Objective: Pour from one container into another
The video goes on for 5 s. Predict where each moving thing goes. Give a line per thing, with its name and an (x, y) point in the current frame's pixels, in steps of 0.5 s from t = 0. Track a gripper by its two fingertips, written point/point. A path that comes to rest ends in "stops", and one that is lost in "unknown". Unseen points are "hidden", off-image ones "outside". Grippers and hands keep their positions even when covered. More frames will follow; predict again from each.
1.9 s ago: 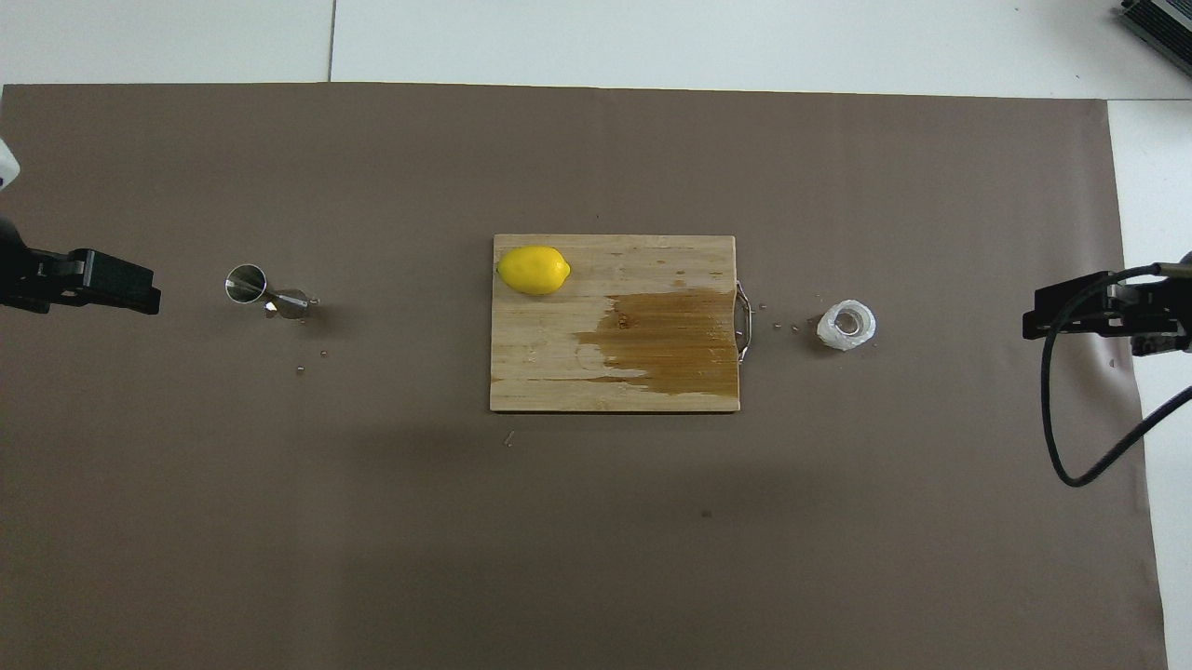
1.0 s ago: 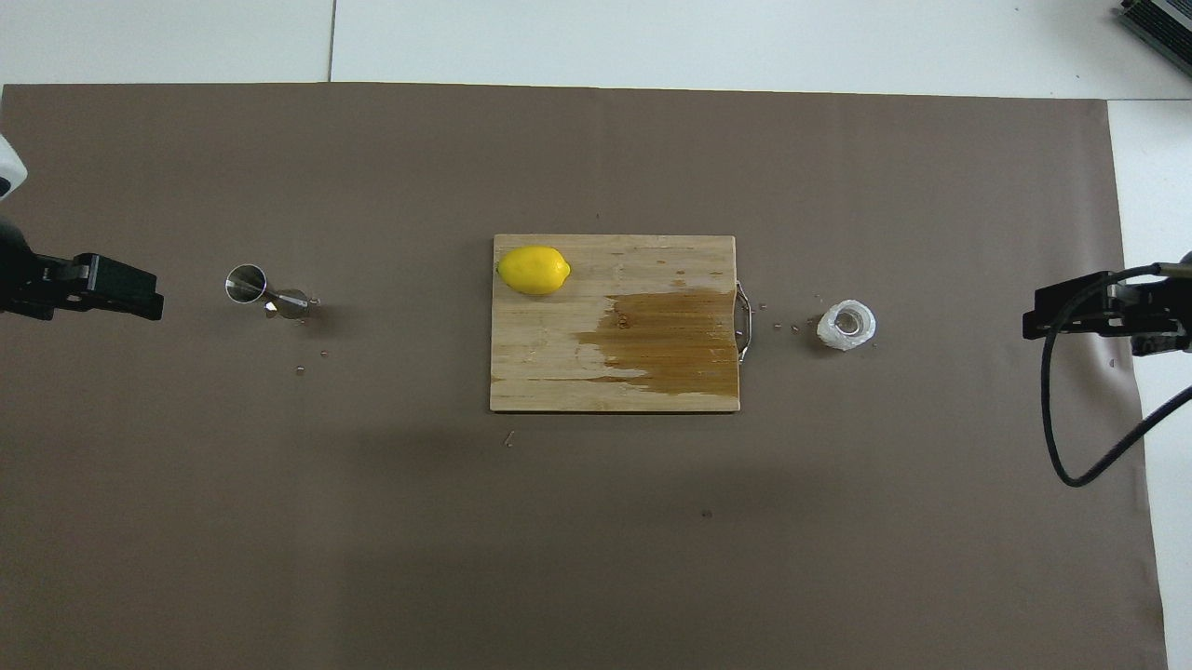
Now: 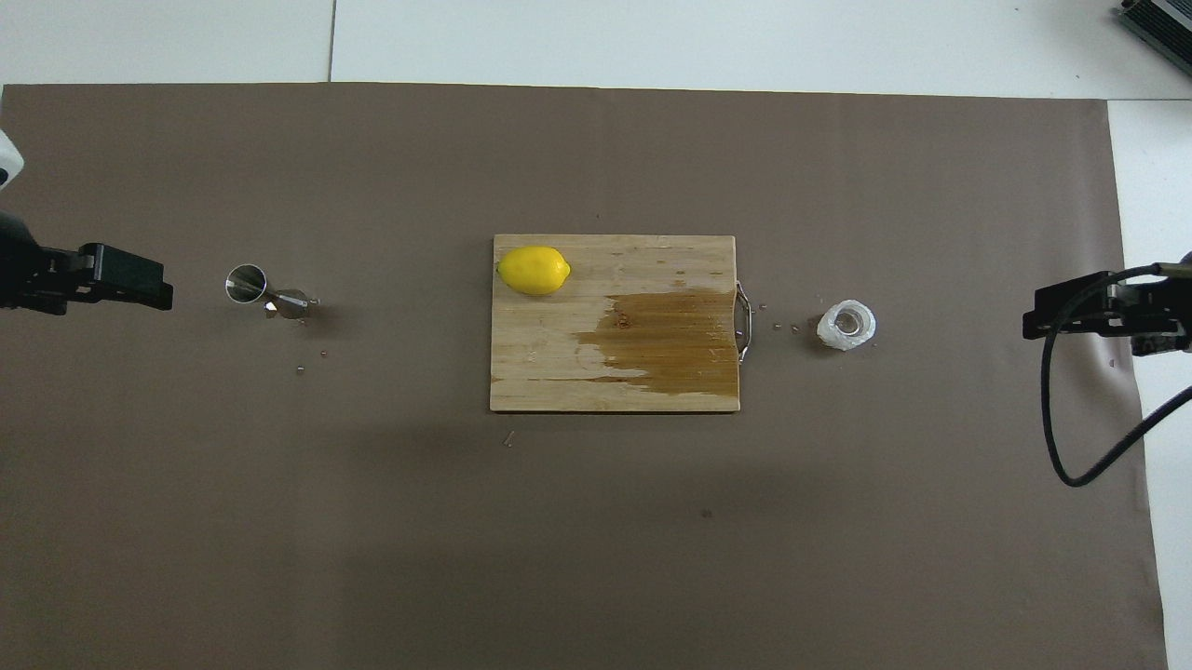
robot's left gripper: (159, 296)/(58, 300) (193, 305)/(116, 339) (235, 304)/(177, 364) (245, 299)/(198, 363) (250, 274)/(215, 345) (249, 250)/(220, 320) (254, 251)/(227, 319) (256, 253)/(231, 321) (260, 260)/(240, 316) (263, 266)/(245, 316) (265, 269)/(248, 317)

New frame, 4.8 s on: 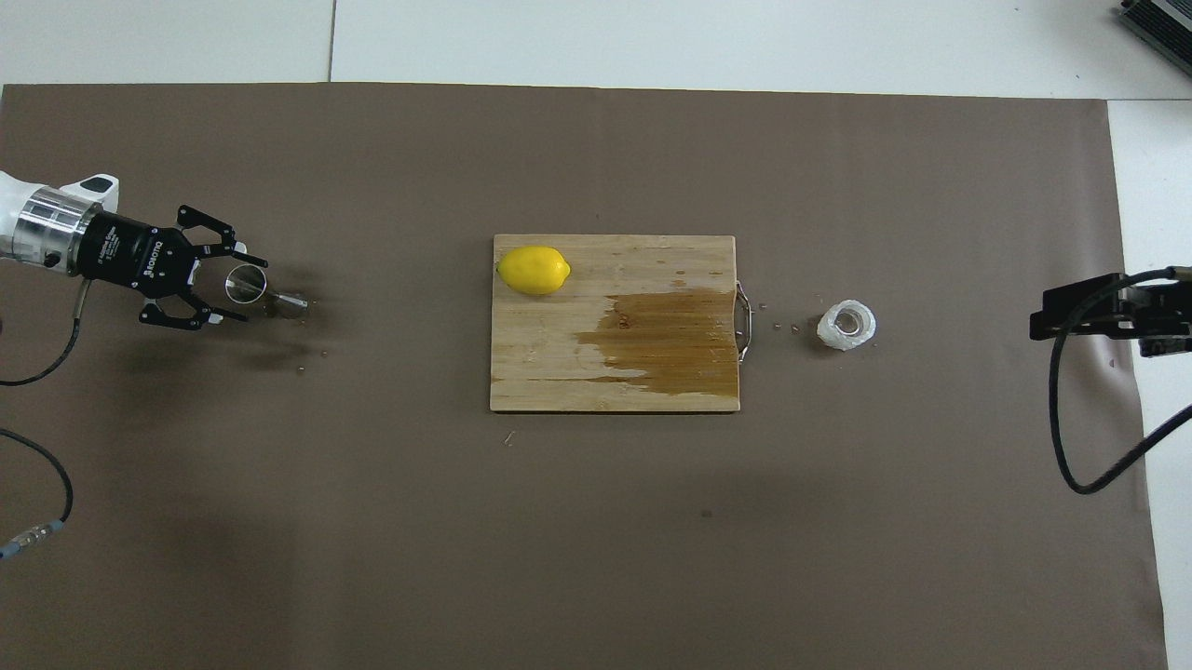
metal jigger: (266, 292) (264, 294) (263, 296) (264, 294) (283, 286) (328, 277) (409, 274) (509, 277) (614, 300) (642, 323) (652, 336)
robot's left gripper: (266, 268)/(249, 317) (264, 273)/(250, 314) (262, 275)/(249, 313) (265, 273)/(252, 311) (280, 263)/(267, 302) (316, 247)/(302, 290) (409, 244)/(398, 289) (506, 244)/(505, 290) (620, 269)/(629, 313) (654, 298)/(667, 340) (656, 317)/(671, 355)

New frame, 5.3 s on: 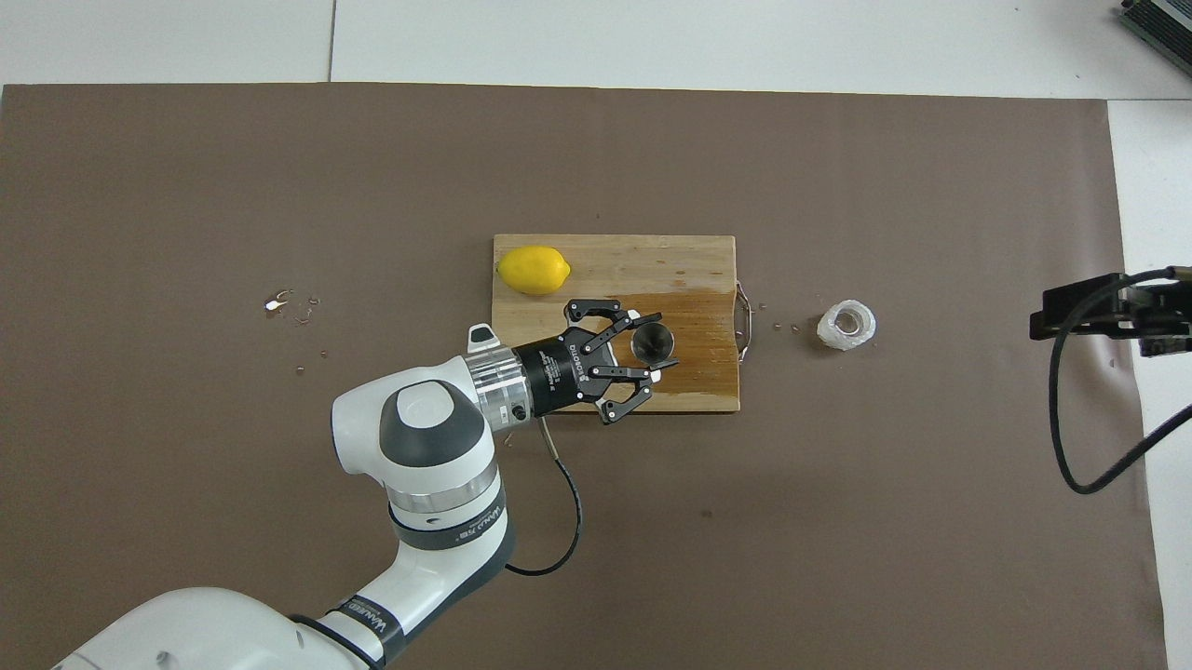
robot's left gripper: (653, 315)/(670, 352) (657, 315)/(675, 351) (657, 312)/(675, 347) (645, 303)/(675, 361) (653, 290)/(685, 356) (668, 256)/(701, 331) (640, 217)/(657, 303) (629, 229)/(625, 312) (603, 271)/(564, 332) (547, 317)/(476, 344) (423, 297)/(341, 307)
robot's right gripper: (1143, 342)/(1039, 327) (1143, 342)/(1039, 327) (1148, 344)/(1043, 329) (1152, 324)/(1057, 344) (1163, 278)/(1101, 344) (1125, 259)/(1098, 343) (990, 257)/(990, 330) (875, 268)/(882, 332) (841, 286)/(851, 347) (835, 302)/(846, 362) (831, 308)/(843, 367)

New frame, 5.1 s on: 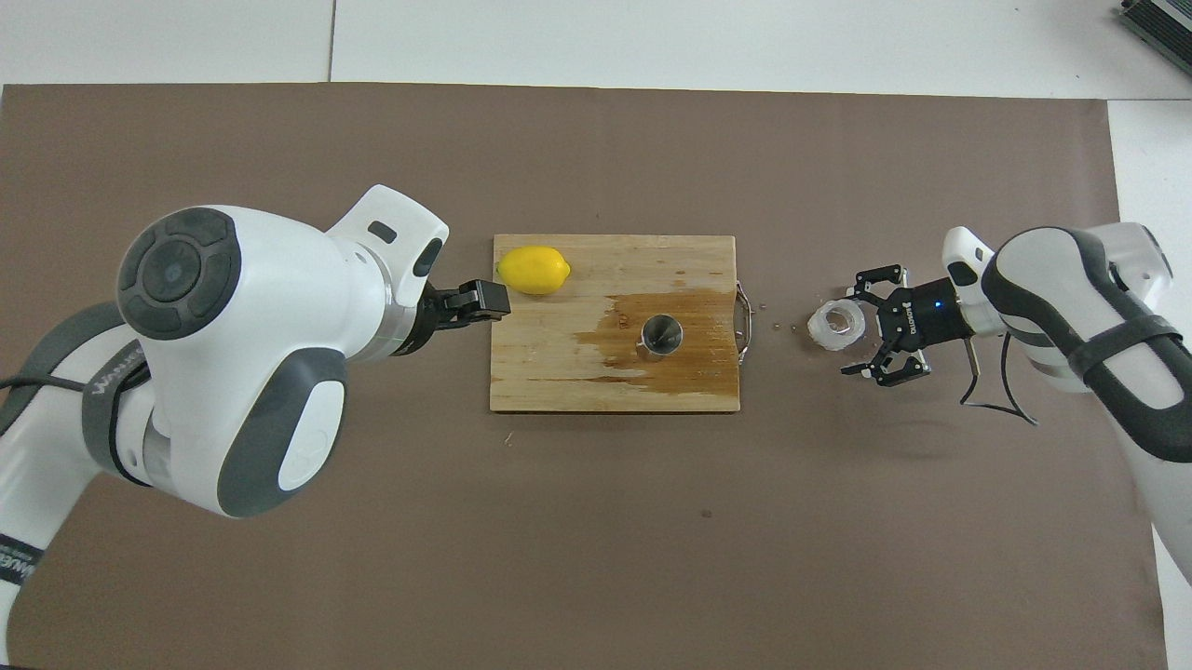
small clear glass: (836, 324) (831, 335) (796, 322) (761, 309) (723, 315) (697, 325) (688, 330) (691, 333) stops
robot's left gripper: (386, 289)/(303, 293) (284, 285)/(192, 289) (157, 280)/(55, 282) (166, 294)/(64, 294) (148, 294)/(46, 296) (151, 299)/(49, 302) (141, 298)/(42, 305) (147, 308)/(46, 313) stops
robot's right gripper: (830, 308)/(842, 366) (821, 318)/(827, 350) (795, 296)/(798, 331) (744, 303)/(745, 338) (724, 309)/(723, 345) (703, 318)/(702, 356) (719, 312)/(718, 351) stops

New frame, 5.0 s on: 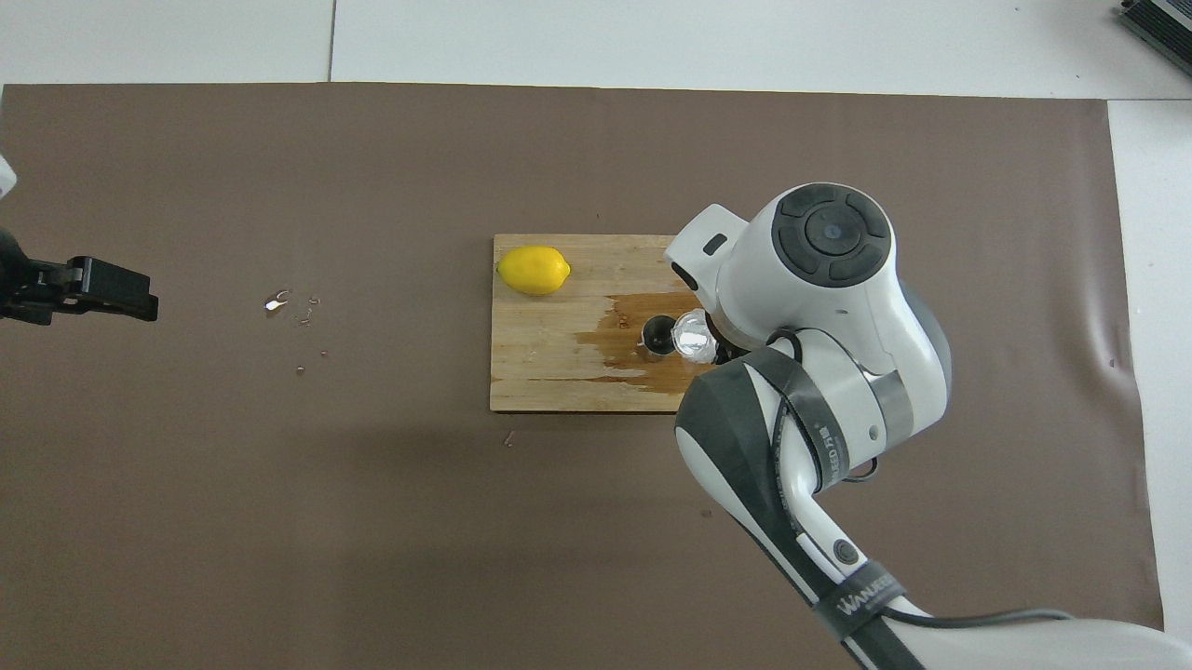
small clear glass: (698, 337) (697, 337) (699, 335) (726, 323) (799, 302) (847, 321) (840, 338) stops
robot's right gripper: (720, 317)/(722, 357) (721, 317)/(723, 356) (725, 313)/(729, 352) (724, 298)/(731, 337) (798, 284)/(806, 322) (845, 318)/(853, 352) (832, 318)/(841, 354) (853, 295)/(867, 360) (922, 315)/(911, 381) (936, 337)/(876, 371) (1052, 342)/(960, 341)

